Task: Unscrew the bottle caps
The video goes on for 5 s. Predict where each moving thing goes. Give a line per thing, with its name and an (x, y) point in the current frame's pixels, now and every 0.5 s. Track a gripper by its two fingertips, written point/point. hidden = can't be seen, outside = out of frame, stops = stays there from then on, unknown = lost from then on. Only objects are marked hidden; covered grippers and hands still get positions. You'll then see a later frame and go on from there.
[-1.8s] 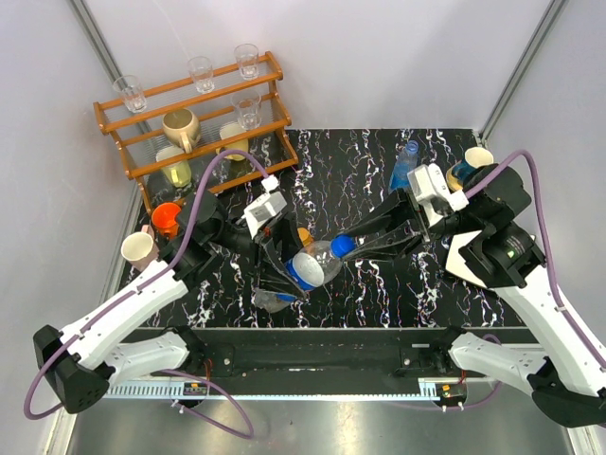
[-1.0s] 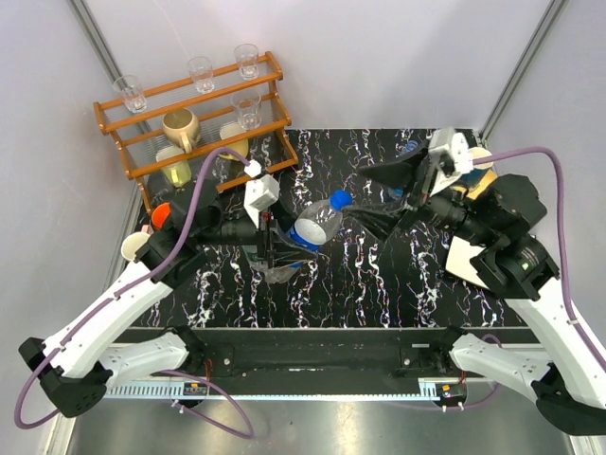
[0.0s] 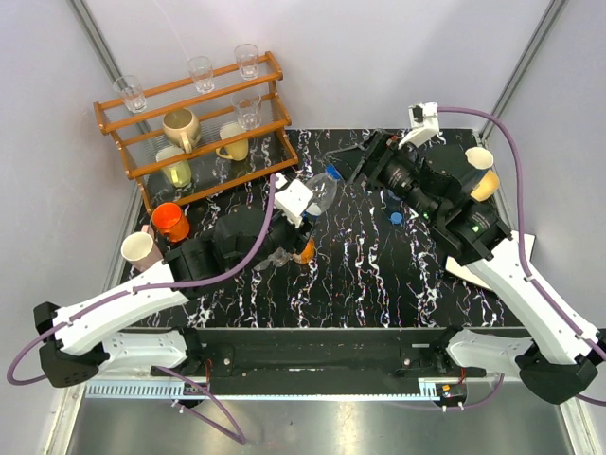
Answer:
clear Pepsi bottle: (304, 214) (304, 215) (306, 228) (303, 249) (302, 268) (305, 268) (309, 252) (313, 236) (308, 221) (302, 211) (305, 220)
blue Pepsi bottle cap: (333, 172) (332, 173) (332, 184) (349, 221) (354, 243) (352, 241) (350, 219) (349, 198) (337, 179) (325, 167) (326, 176)
robot's left gripper: (301, 206)/(318, 221) (300, 205)/(318, 221) (308, 217)/(323, 236) (319, 244)/(321, 270) (319, 264)/(308, 289) (320, 275)/(309, 293) (323, 267)/(315, 286) (322, 229)/(327, 250) (308, 205)/(322, 224) (298, 197)/(316, 213) (297, 196)/(315, 212)
robot's right gripper: (327, 154)/(350, 158) (325, 161)/(333, 162) (322, 174)/(329, 171) (336, 223)/(338, 210) (345, 255)/(341, 239) (340, 258)/(335, 242) (335, 247)/(332, 215) (333, 164)/(353, 144) (331, 156)/(357, 152) (319, 155)/(342, 157) (324, 156)/(331, 157)

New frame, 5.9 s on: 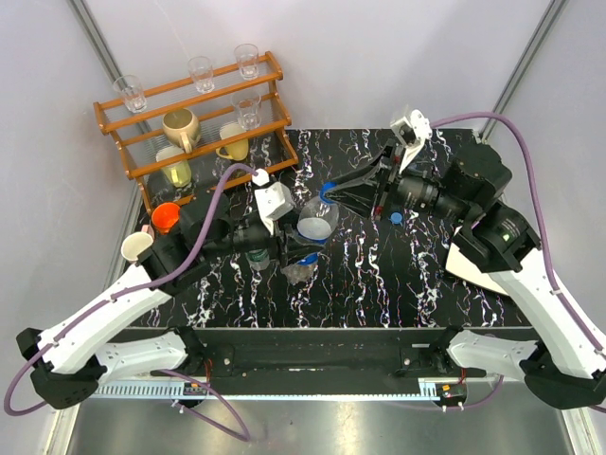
clear Pepsi bottle: (312, 234) (308, 255) (306, 267) (307, 267) (313, 250) (313, 224) (307, 208) (307, 208) (309, 215) (310, 234) (307, 252)
blue Pepsi bottle cap: (329, 191) (341, 223) (348, 242) (351, 243) (356, 222) (349, 188) (337, 167) (336, 166) (335, 173) (340, 195) (354, 226)
robot's left gripper: (318, 223)/(325, 244) (322, 250)/(318, 271) (322, 264)/(313, 282) (322, 268)/(312, 286) (326, 241)/(324, 261) (322, 212)/(334, 231) (305, 193)/(322, 208) (304, 194)/(321, 209) (305, 197)/(323, 214) (324, 226)/(331, 249) (323, 245)/(318, 267)
robot's right gripper: (325, 193)/(330, 184) (339, 231)/(339, 217) (344, 249)/(341, 233) (346, 255)/(343, 239) (336, 225)/(348, 181) (335, 162)/(360, 154) (329, 157)/(352, 159) (328, 152)/(341, 153) (327, 156)/(334, 156) (328, 197)/(331, 187) (342, 235)/(341, 219)

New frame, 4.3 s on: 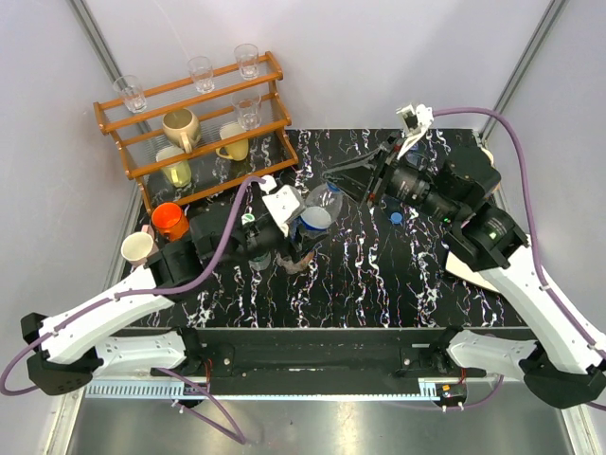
clear Pepsi bottle: (312, 226) (307, 246) (307, 257) (308, 259) (311, 249) (311, 234) (310, 228) (309, 228) (309, 229) stops
blue Pepsi bottle cap: (334, 183) (348, 215) (357, 235) (357, 237) (358, 222) (356, 199) (353, 189) (350, 187) (347, 187) (344, 187) (342, 186)
robot's left gripper: (316, 211)/(330, 232) (322, 236)/(321, 259) (325, 252)/(317, 274) (326, 253)/(318, 275) (327, 242)/(324, 264) (325, 223)/(327, 244) (323, 216)/(327, 237) (320, 210)/(326, 237) (317, 205)/(326, 242) (320, 208)/(328, 245) (327, 216)/(331, 252)
robot's right gripper: (324, 174)/(330, 169) (336, 220)/(337, 206) (343, 244)/(341, 227) (343, 243)/(340, 227) (335, 221)/(343, 181) (334, 204)/(348, 177) (329, 195)/(337, 183) (329, 193)/(333, 185) (328, 193)/(332, 185) (323, 189)/(327, 182) (322, 191)/(325, 184)

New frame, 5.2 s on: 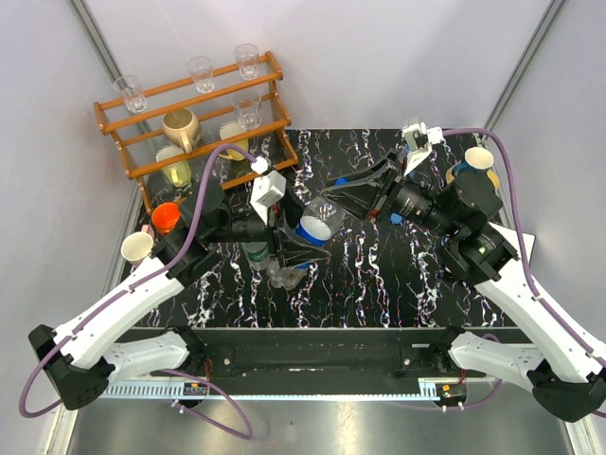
clear Pepsi bottle: (308, 234) (308, 230) (308, 223) (306, 218) (306, 226) (309, 261) (308, 274) (310, 275) (312, 264) (301, 257) (291, 257)
blue Pepsi bottle cap: (341, 186) (339, 183) (334, 178) (330, 173) (332, 181) (342, 223) (347, 243) (353, 246) (395, 182) hidden hidden
robot's left gripper: (330, 225)/(330, 251) (330, 228)/(331, 249) (325, 214)/(334, 233) (313, 205)/(326, 222) (318, 215)/(328, 231) (331, 265)/(326, 281) (329, 278)/(320, 293) (330, 281)/(320, 296) (333, 266)/(327, 282) (320, 250)/(319, 268) (308, 250)/(309, 270)
robot's right gripper: (322, 191)/(325, 184) (321, 197)/(330, 179) (324, 166)/(341, 163) (327, 165)/(335, 165) (326, 175)/(332, 173) (335, 231)/(335, 220) (342, 252)/(339, 238) (349, 258)/(345, 244) (394, 165)/(403, 158) (376, 232)/(385, 232) (376, 238)/(383, 239)

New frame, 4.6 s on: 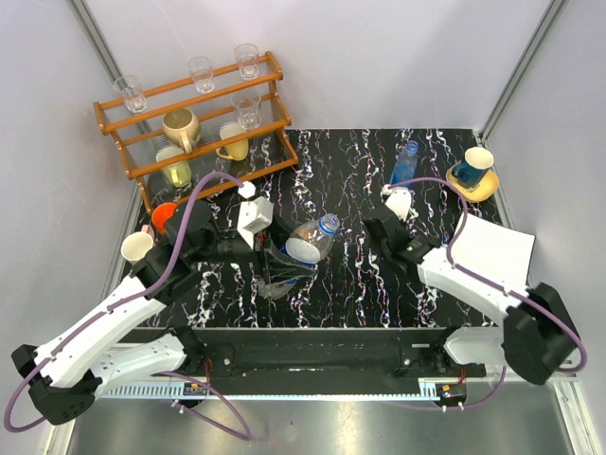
clear Pepsi bottle: (297, 256) (290, 257) (290, 258) (291, 258) (295, 257) (304, 254) (309, 249) (312, 245) (326, 213) (350, 174) (360, 177)
robot's left gripper: (316, 250)/(316, 269) (307, 250)/(309, 270) (307, 252)/(309, 272) (308, 251)/(310, 272) (311, 250)/(313, 271) (319, 249)/(323, 268) (326, 243)/(331, 261) (325, 237)/(333, 264) (298, 218)/(316, 250) (243, 209)/(273, 232) (236, 215)/(266, 238)
robot's right gripper: (376, 232)/(384, 234) (373, 237)/(380, 238) (369, 225)/(376, 227) (360, 223)/(377, 227) (360, 190)/(383, 197) (349, 189)/(363, 182) (338, 214)/(348, 204) (339, 215)/(343, 211) (347, 186)/(354, 183) (367, 146)/(379, 147) (361, 151)/(372, 152)

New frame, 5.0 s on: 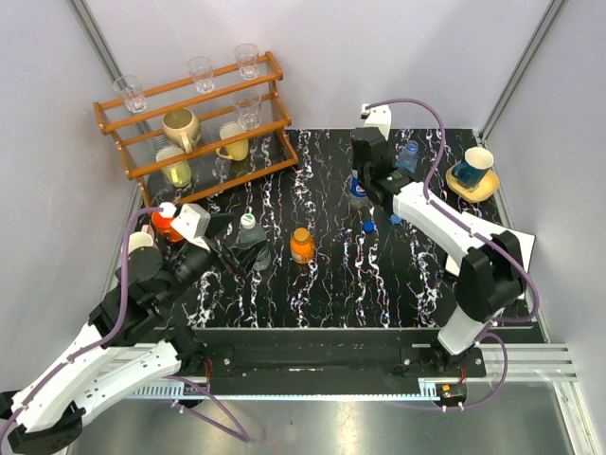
small orange bottle: (302, 246) (302, 246) (302, 246) (302, 246) (302, 246) (302, 246) (302, 246) (310, 248) (327, 221) (327, 223) (309, 231)
robot's left gripper: (236, 216)/(267, 238) (241, 219)/(272, 240) (245, 219)/(275, 240) (245, 219)/(275, 240) (228, 218)/(262, 230) (223, 221)/(257, 232) (223, 225)/(257, 236) (225, 225)/(258, 236) (229, 204)/(264, 218) (305, 197)/(315, 230) (318, 222)/(316, 255)
robot's right gripper: (362, 150)/(373, 151) (371, 148)/(381, 149) (365, 148)/(384, 150) (362, 146)/(387, 149) (315, 177)/(345, 170) (285, 232)/(313, 222) (289, 237)/(312, 230) (296, 238)/(309, 234) (333, 198)/(347, 196) (340, 217)/(351, 213) (319, 223)/(326, 217)

